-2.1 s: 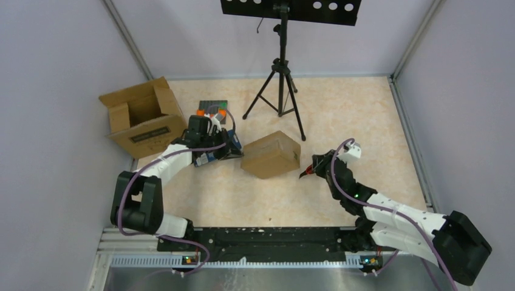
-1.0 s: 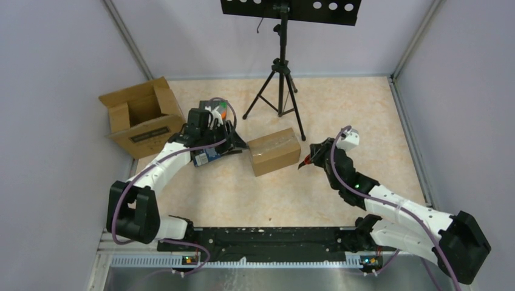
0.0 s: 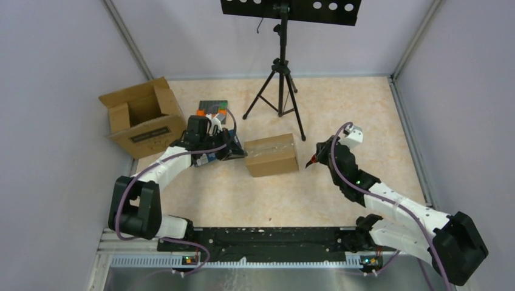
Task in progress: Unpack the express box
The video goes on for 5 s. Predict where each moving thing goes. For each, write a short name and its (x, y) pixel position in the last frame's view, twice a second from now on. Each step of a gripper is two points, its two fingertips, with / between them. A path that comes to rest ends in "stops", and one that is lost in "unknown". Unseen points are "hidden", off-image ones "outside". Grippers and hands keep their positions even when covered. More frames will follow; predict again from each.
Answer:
small taped cardboard box: (271, 155) (270, 154) (268, 153) (265, 153) (264, 158) (268, 166) (268, 171) (263, 173) (256, 175) (259, 177) (263, 179)
red utility knife: (315, 159) (307, 154) (301, 148) (295, 143) (291, 144) (290, 147) (286, 149) (281, 150) (271, 150) (279, 149) (288, 146)
robot's left gripper: (245, 154)/(246, 154) (242, 155)/(243, 154) (239, 163)/(239, 163) (237, 167)/(239, 166) (236, 163)/(238, 163) (250, 178)/(253, 177) (247, 180)/(252, 179) (231, 165)/(239, 164) (228, 147)/(243, 146) (238, 161)/(250, 160) (249, 170)/(258, 168)
robot's right gripper: (320, 144)/(323, 145) (312, 140)/(315, 141) (305, 137)/(308, 138) (293, 131)/(296, 131) (283, 129)/(286, 129) (283, 134)/(286, 134) (283, 141)/(286, 140) (279, 144)/(282, 143) (264, 145)/(266, 144) (264, 143)/(267, 141) (283, 132)/(286, 131)

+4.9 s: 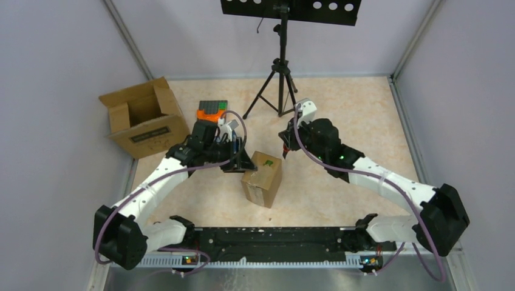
red utility knife: (286, 148) (280, 150) (270, 155) (264, 162) (264, 164) (263, 165) (263, 167) (264, 169) (265, 172) (268, 173) (272, 174)
robot's left gripper: (248, 170)/(257, 168) (252, 168)/(263, 166) (254, 160)/(266, 160) (255, 162)/(267, 163) (255, 162)/(267, 163) stops
robot's right gripper: (281, 133)/(283, 132) (276, 138)/(279, 135) (256, 151)/(258, 147) (250, 160)/(252, 157) (250, 164)/(251, 160) (249, 164)/(250, 161) (249, 165)/(250, 162) (249, 168)/(250, 164) (252, 172)/(253, 169) (254, 173)/(255, 170) (259, 176)/(260, 172)

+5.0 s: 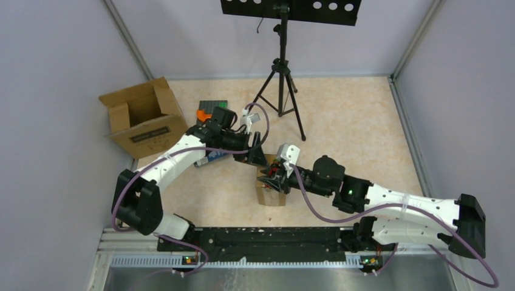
red utility knife: (272, 174) (269, 171) (264, 166) (272, 160) (271, 166) (270, 169) (271, 169) (271, 169) (272, 172) stops
robot's left gripper: (258, 164)/(268, 165) (259, 161)/(269, 163) (260, 159)/(270, 161) (260, 159)/(270, 161) (260, 159)/(270, 161) (260, 159)/(270, 161) (260, 159)/(270, 161) (260, 159)/(270, 161) (260, 159)/(270, 162) (260, 160)/(271, 162) (261, 134)/(274, 138)
robot's right gripper: (259, 176)/(260, 172) (255, 172)/(257, 168) (251, 163)/(253, 160) (259, 157)/(261, 154) (258, 165)/(259, 161) (257, 169)/(258, 165) (257, 168)/(259, 164) (257, 168)/(259, 165) (260, 173)/(261, 169) stops

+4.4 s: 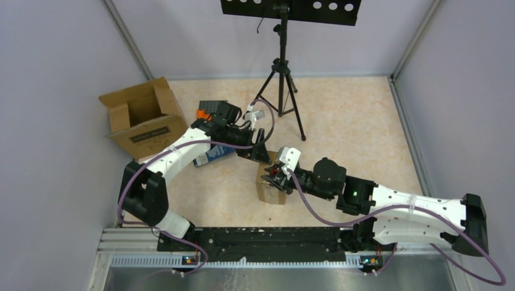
red utility knife: (274, 173) (274, 173) (274, 173) (274, 173) (276, 173) (280, 174) (280, 171) (271, 162) (271, 160) (274, 163) (278, 167)
robot's left gripper: (261, 160)/(271, 162) (259, 137)/(273, 141) (282, 155)/(291, 157) (284, 159)/(289, 163) (284, 160)/(287, 167) (284, 160)/(288, 168) (286, 157)/(291, 161) stops
robot's right gripper: (262, 174)/(264, 171) (262, 174)/(264, 170) (262, 174)/(263, 170) (262, 174)/(264, 170) (264, 174)/(266, 171) (269, 175)/(271, 172) (266, 171)/(268, 167) (260, 157)/(263, 154) (260, 157)/(263, 154) (264, 159)/(266, 156) (268, 166)/(270, 163)

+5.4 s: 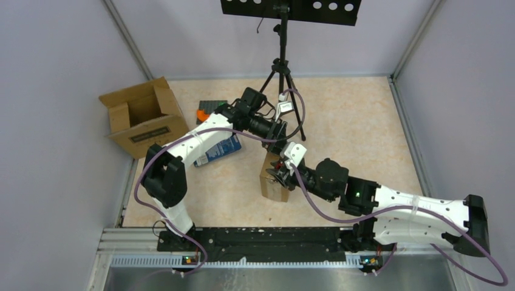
small taped cardboard box: (276, 174) (276, 174) (276, 174) (274, 173) (270, 168) (266, 166) stops
red utility knife: (278, 168) (274, 167) (271, 166) (268, 165) (268, 161) (263, 158) (260, 158) (259, 158) (262, 161) (264, 164) (268, 159)
robot's left gripper: (288, 154)/(292, 159) (288, 154)/(292, 158) (288, 154)/(292, 159) (288, 153)/(294, 156) (252, 136)/(268, 136) (246, 155)/(260, 155) (248, 155)/(257, 156) (251, 155)/(259, 156) (251, 155)/(259, 156) (251, 156)/(259, 157) (247, 154)/(256, 155)
robot's right gripper: (267, 168)/(269, 165) (265, 168)/(267, 164) (266, 171)/(268, 168) (258, 164)/(260, 161) (258, 156)/(261, 153) (254, 152)/(257, 150) (250, 152)/(253, 150) (251, 155)/(254, 152) (254, 158)/(257, 155) (257, 164)/(259, 160) (261, 158)/(264, 155)

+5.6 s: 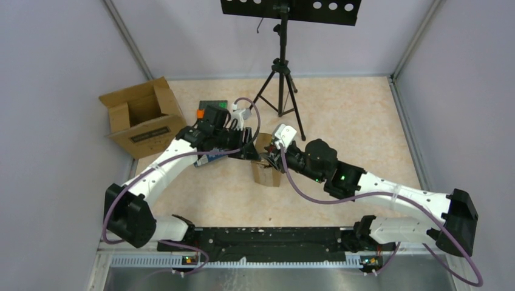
red utility knife: (272, 152) (272, 151) (273, 150) (282, 139) (296, 141) (298, 143) (295, 142) (296, 145) (299, 150) stops
robot's left gripper: (254, 158)/(261, 159) (255, 158)/(261, 159) (258, 159)/(262, 159) (261, 158)/(269, 159) (262, 157)/(269, 157) (264, 162)/(272, 164) (259, 140)/(269, 143) (263, 135)/(273, 138) (264, 128)/(273, 132) (262, 129)/(269, 133) (256, 120)/(263, 122)
robot's right gripper: (262, 151)/(264, 148) (263, 150)/(265, 147) (264, 150)/(266, 147) (269, 135)/(271, 131) (298, 127)/(302, 125) (281, 129)/(284, 128) (287, 126)/(290, 125) (295, 128)/(299, 127) (295, 134)/(298, 133) stops

